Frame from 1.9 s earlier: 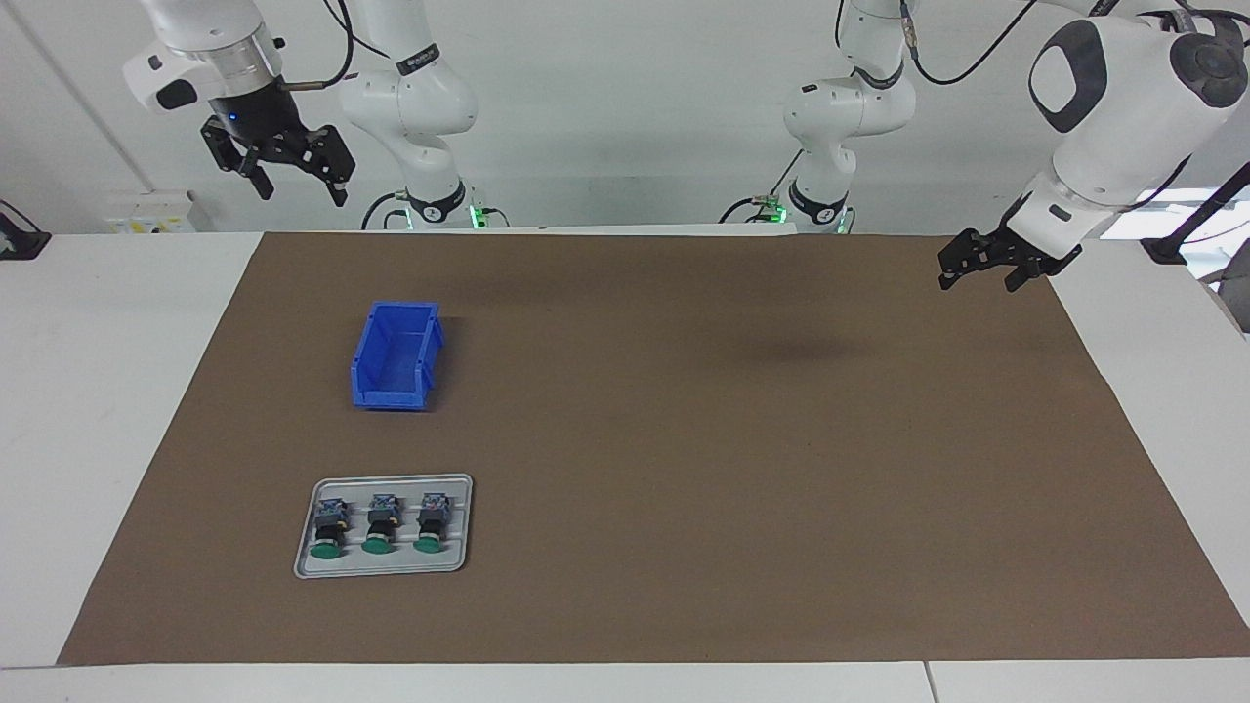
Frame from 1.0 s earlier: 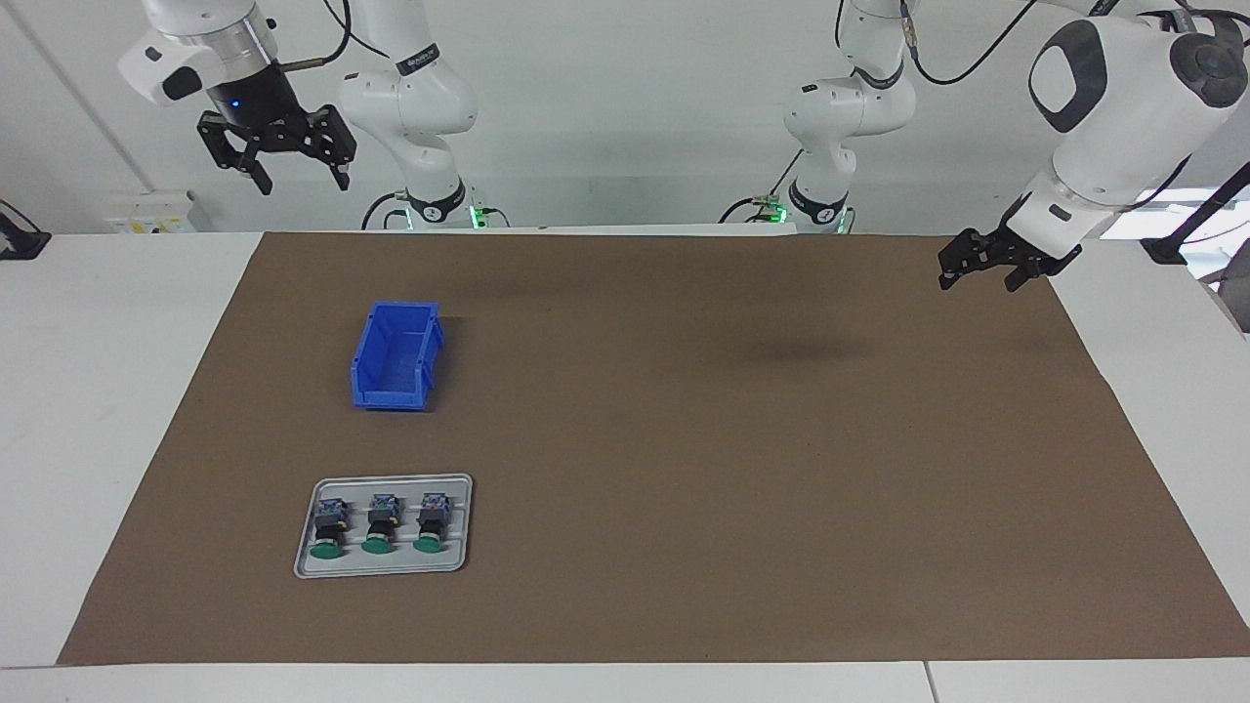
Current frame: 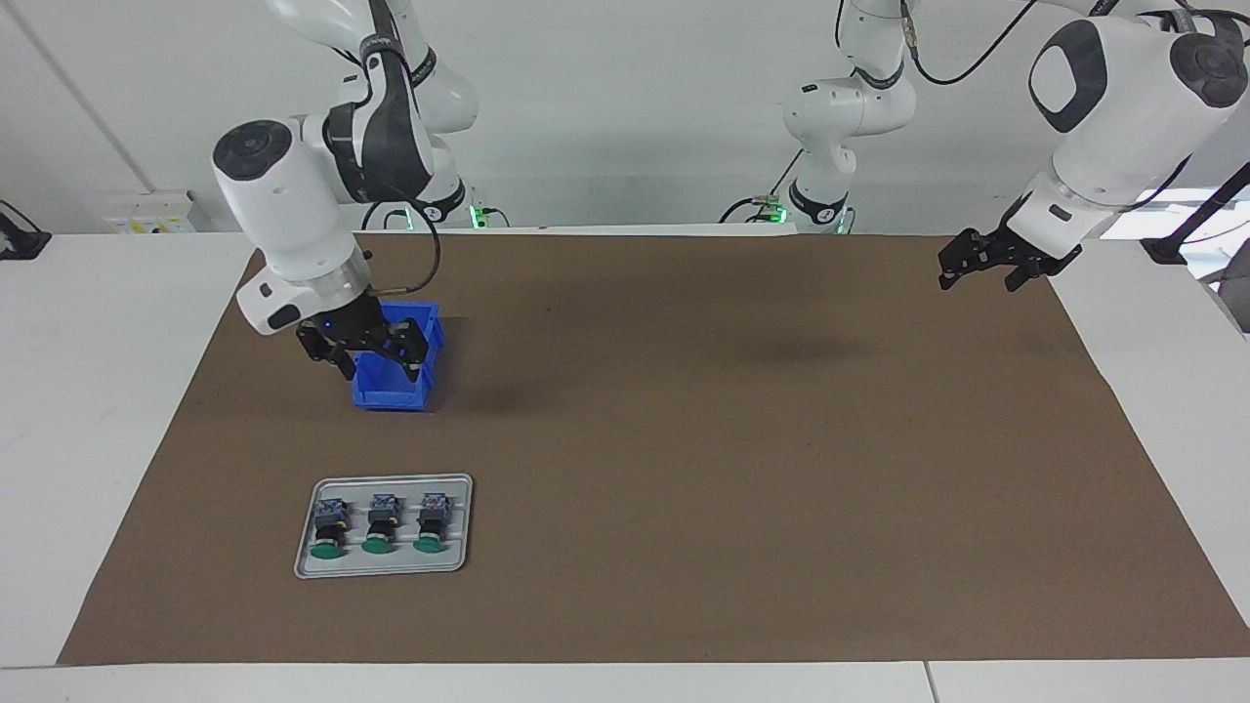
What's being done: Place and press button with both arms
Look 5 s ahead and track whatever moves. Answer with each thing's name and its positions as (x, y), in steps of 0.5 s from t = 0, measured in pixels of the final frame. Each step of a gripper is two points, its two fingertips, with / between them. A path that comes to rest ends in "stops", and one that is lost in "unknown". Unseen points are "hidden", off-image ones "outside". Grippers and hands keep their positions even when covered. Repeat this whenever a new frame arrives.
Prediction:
robot's right gripper: (353, 375)/(411, 378) (368, 432)/(425, 430) (373, 479)/(430, 475) (384, 472)/(439, 467) (390, 481)/(444, 476) (389, 492)/(443, 487) (378, 513)/(436, 507) (409, 533)/(464, 526) (398, 535)/(453, 528) (410, 534)/(449, 529) (421, 530)/(442, 528)

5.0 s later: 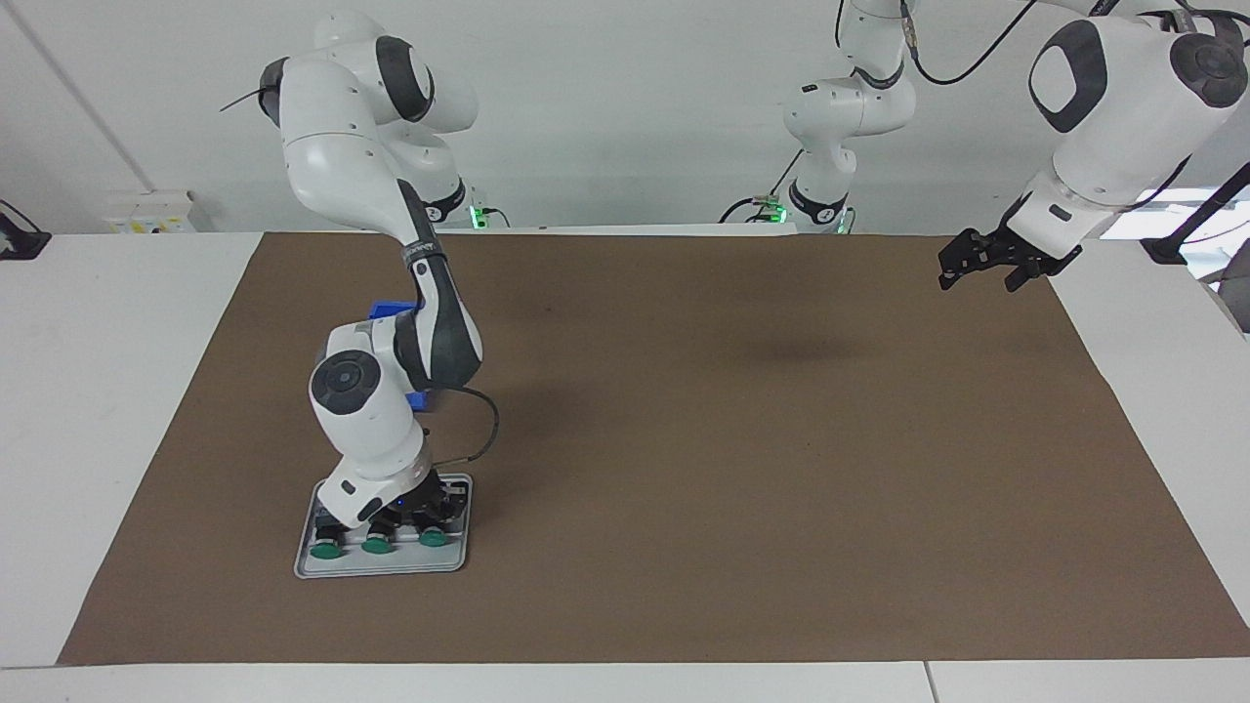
green-capped push button: (435, 517) (433, 479) (465, 437) (517, 410) (569, 396) (621, 381) (645, 375) stops
robot's left gripper: (948, 283)/(1010, 283) (948, 283)/(1010, 283) (948, 283)/(1010, 283) (948, 283)/(1010, 283) (948, 283)/(1010, 283) (948, 283)/(1010, 283) (948, 283)/(1010, 283) (948, 283)/(1010, 283) (950, 286)/(1009, 280) (946, 304)/(984, 272) (886, 339)/(881, 286)
robot's right gripper: (421, 529)/(442, 527) (415, 488)/(437, 488) (447, 438)/(466, 448) (523, 392)/(534, 409) (588, 364)/(595, 382) (631, 366)/(635, 383) (634, 373)/(638, 389) (633, 365)/(638, 390) (619, 339)/(635, 384) (570, 350)/(600, 393) (501, 372)/(543, 405)

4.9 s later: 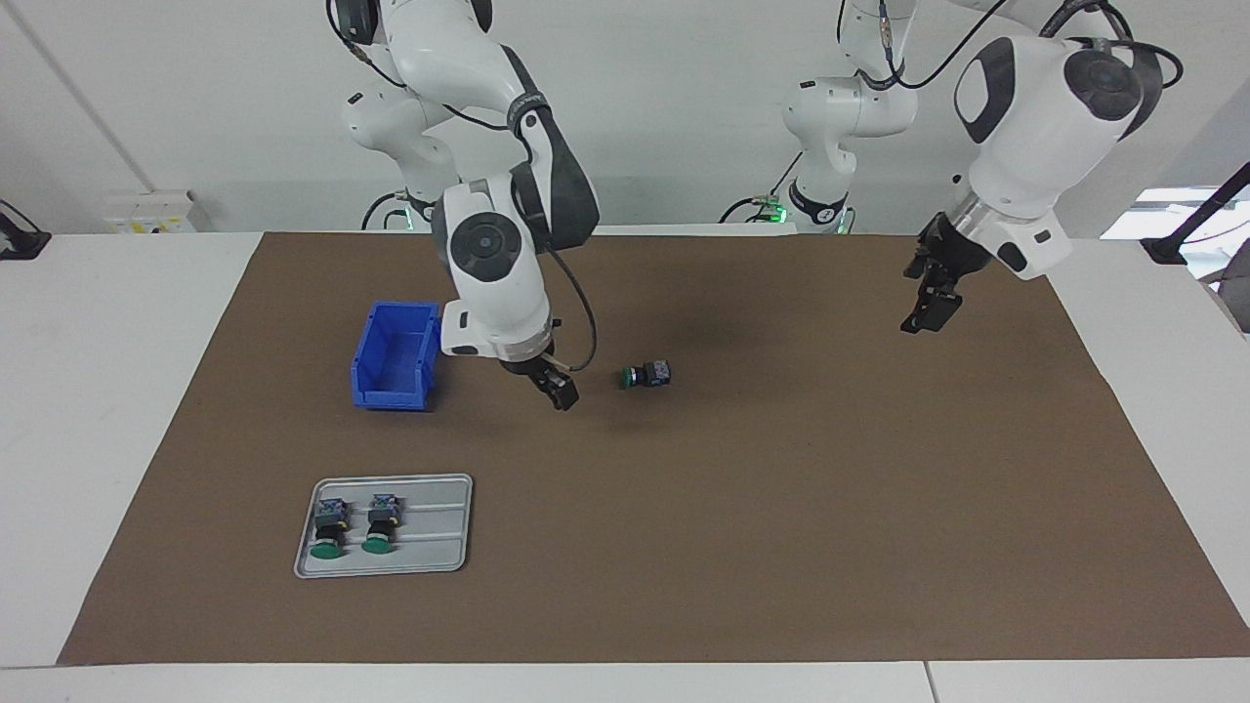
robot's left gripper: (910, 327)/(912, 277) (758, 374)/(742, 325) (677, 399)/(663, 354) (646, 394)/(631, 351) (640, 391)/(624, 349) (633, 387)/(619, 347) (626, 380)/(620, 361) (627, 382)/(621, 364) (635, 392)/(626, 374) (623, 380)/(616, 360) (626, 393)/(618, 371)
robot's right gripper: (517, 368)/(558, 404) (424, 372)/(478, 394) (334, 330)/(395, 345) (281, 285)/(347, 294) (282, 250)/(352, 256) stops

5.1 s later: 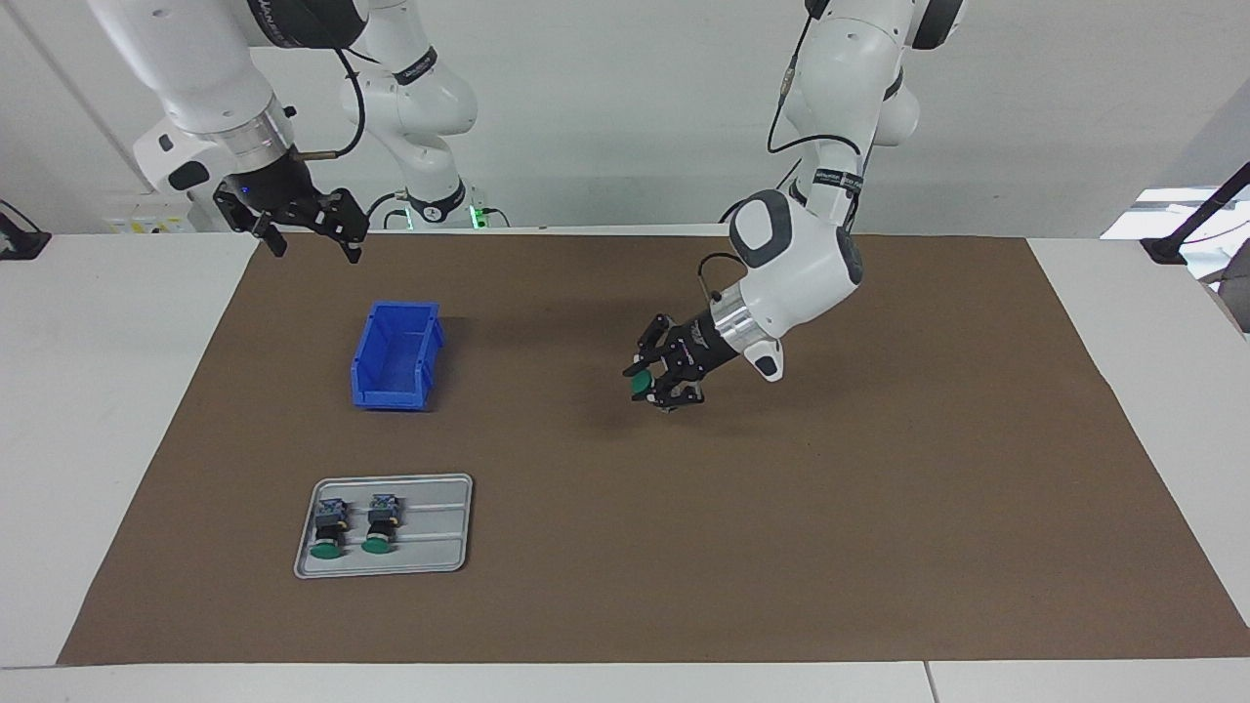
robot's left gripper: (637, 399)/(628, 377) (636, 395)/(629, 373) (633, 392)/(627, 370) (628, 392)/(622, 371) (623, 395)/(617, 373) (634, 401)/(629, 379) (636, 407)/(631, 385) (638, 412)/(631, 380) (649, 422)/(637, 370) (668, 422)/(658, 370) (669, 412)/(671, 360)

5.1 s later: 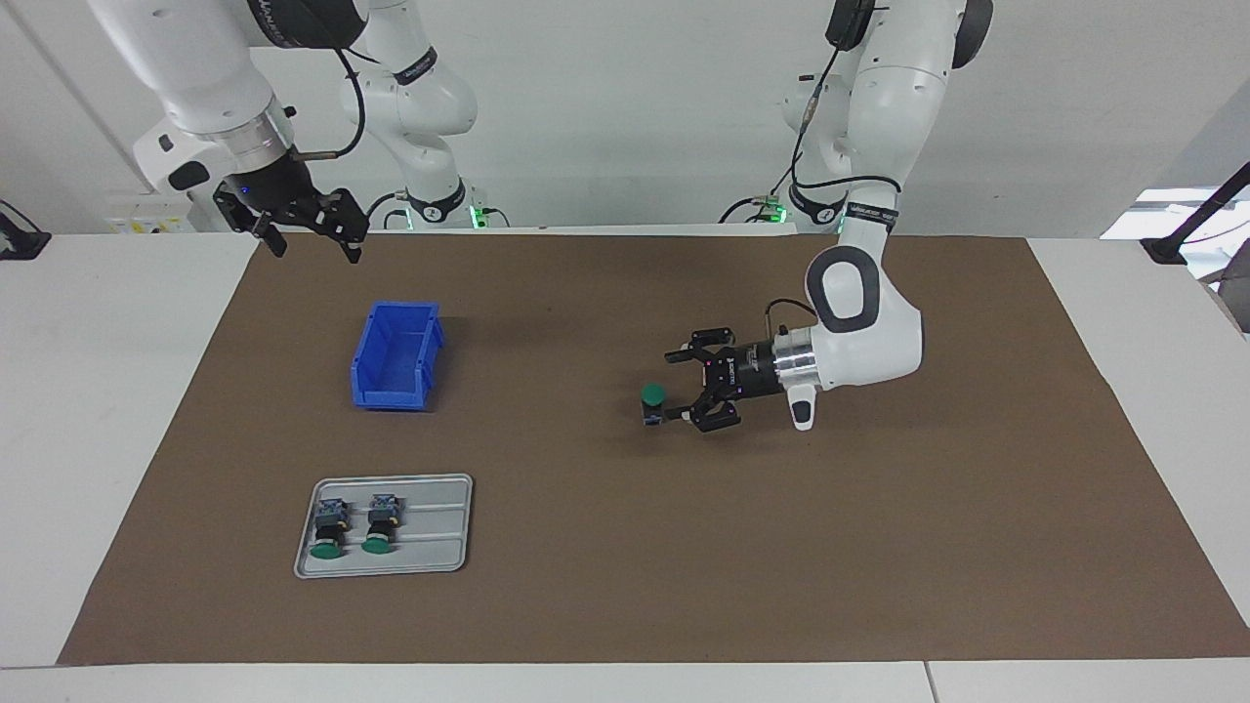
robot's left gripper: (666, 406)/(672, 355) (666, 383)/(690, 341) (632, 361)/(671, 331) (661, 354)/(683, 344) (674, 372)/(674, 371) (654, 387)/(655, 386) (651, 390)/(652, 390) (654, 392)/(654, 392) (653, 395)/(654, 395) (653, 395)/(654, 394) (652, 392)/(664, 387)

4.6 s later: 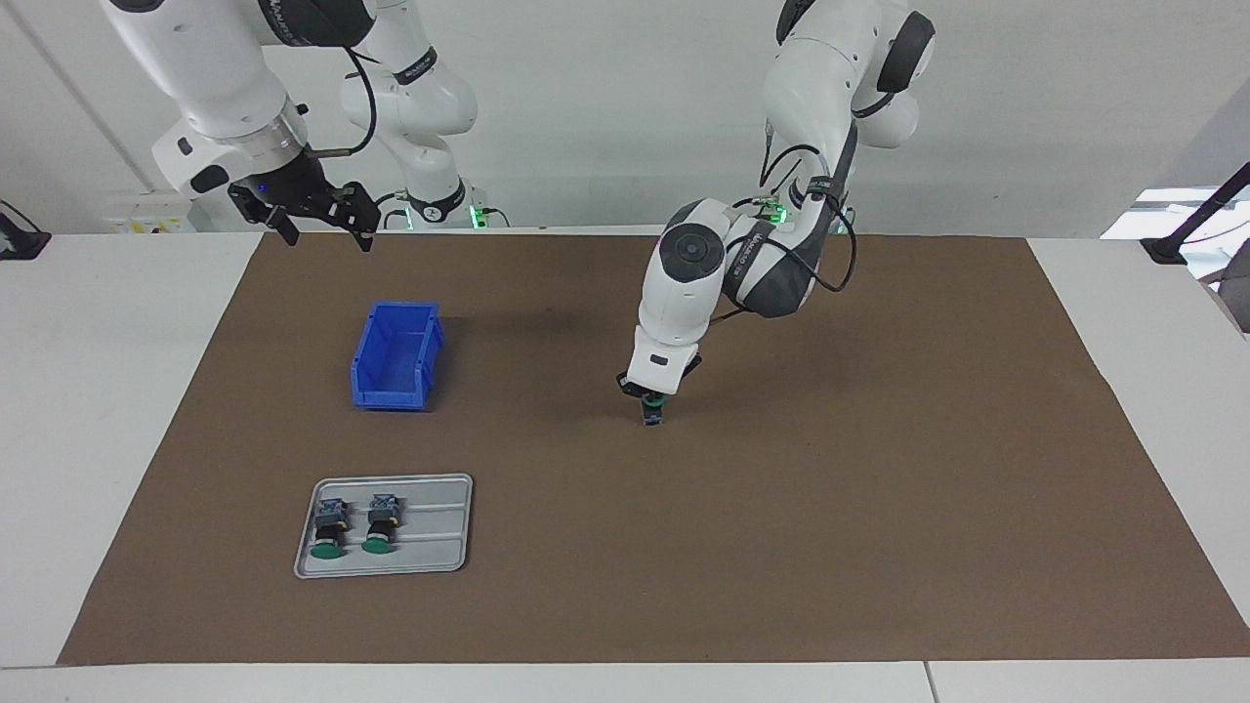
robot's left gripper: (652, 396)/(655, 394) (655, 390)/(670, 383) (720, 370)/(767, 342) (850, 342)/(903, 321) (942, 289)/(1001, 278) (940, 282)/(1002, 277) (933, 281)/(995, 277) (935, 281)/(997, 277) (947, 281)/(1008, 276) stops
robot's right gripper: (296, 239)/(364, 245) (293, 241)/(363, 242) (298, 248)/(370, 241) (340, 263)/(411, 255) (430, 304)/(494, 304) (547, 353)/(605, 354) (557, 372)/(612, 368) (585, 383)/(638, 376) (618, 402)/(668, 392) (631, 407)/(679, 398) (627, 411)/(670, 403)

